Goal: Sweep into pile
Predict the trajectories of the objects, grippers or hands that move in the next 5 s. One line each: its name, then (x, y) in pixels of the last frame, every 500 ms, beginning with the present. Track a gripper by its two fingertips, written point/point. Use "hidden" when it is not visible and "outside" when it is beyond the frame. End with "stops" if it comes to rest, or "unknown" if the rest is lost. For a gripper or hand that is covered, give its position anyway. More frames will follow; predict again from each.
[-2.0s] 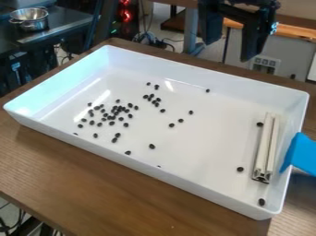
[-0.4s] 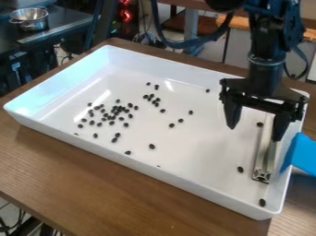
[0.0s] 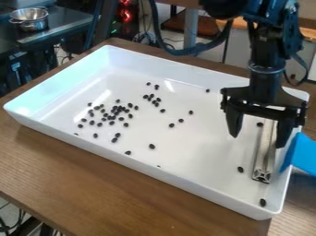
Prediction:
silver aluminium bar: (266, 148) (265, 148) (250, 144) (209, 136) (155, 130) (105, 120) (104, 112) (139, 89) (179, 97) (208, 111) (236, 125)
dark beans: (124, 115) (124, 115) (124, 115) (124, 115) (121, 114) (114, 114) stops
black robot gripper: (235, 137)/(279, 148) (244, 146)/(278, 153) (238, 148)/(260, 153) (197, 138)/(217, 144) (145, 128)/(162, 136) (95, 120)/(110, 129) (93, 113)/(107, 121) (127, 91)/(141, 97) (166, 99)/(184, 104) (196, 114)/(215, 118) (225, 128)/(246, 132)

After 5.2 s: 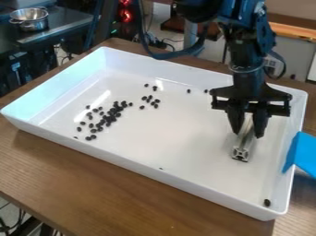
silver aluminium bar: (248, 131) (218, 118) (193, 112) (155, 114) (119, 112) (99, 106) (182, 114) (248, 140) (261, 160) (261, 173) (243, 172)
dark beans: (114, 114) (114, 114) (113, 114) (110, 114) (105, 114) (100, 114) stops
black robot gripper: (237, 134)/(259, 138) (207, 122)/(225, 124) (182, 116)/(200, 116) (143, 117)/(161, 117) (107, 114)/(126, 116) (90, 106)/(110, 108) (171, 115)/(193, 118) (236, 143)/(261, 149) (249, 163)/(274, 171) (248, 176)/(273, 185) (230, 172)/(254, 182)

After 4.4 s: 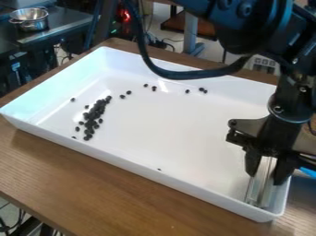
silver aluminium bar: (265, 173) (246, 172) (233, 164) (228, 145) (222, 127) (256, 146) (270, 180) (251, 185) (217, 173) (154, 152) (125, 124)
white plastic tray: (162, 129) (163, 130) (164, 132) (164, 136) (164, 140) stops
dark beans: (100, 114) (100, 115) (100, 116) (99, 120) (97, 124) stops
black robot gripper: (252, 176)/(277, 185) (234, 173)/(258, 182) (221, 164)/(244, 173) (215, 146)/(237, 153) (209, 128)/(230, 134) (242, 150)/(267, 156) (257, 182)/(283, 191) (238, 185)/(263, 195) (204, 172)/(227, 182) (141, 151)/(163, 159) (113, 121)/(132, 129)

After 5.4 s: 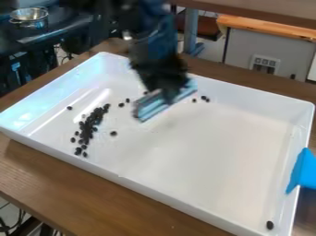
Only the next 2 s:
silver aluminium bar: (165, 100) (201, 112) (185, 112) (172, 110) (151, 114)
black robot gripper: (155, 97)/(170, 105) (185, 111)/(203, 119) (172, 112)/(189, 118) (159, 111)/(177, 116) (140, 115)/(159, 118)

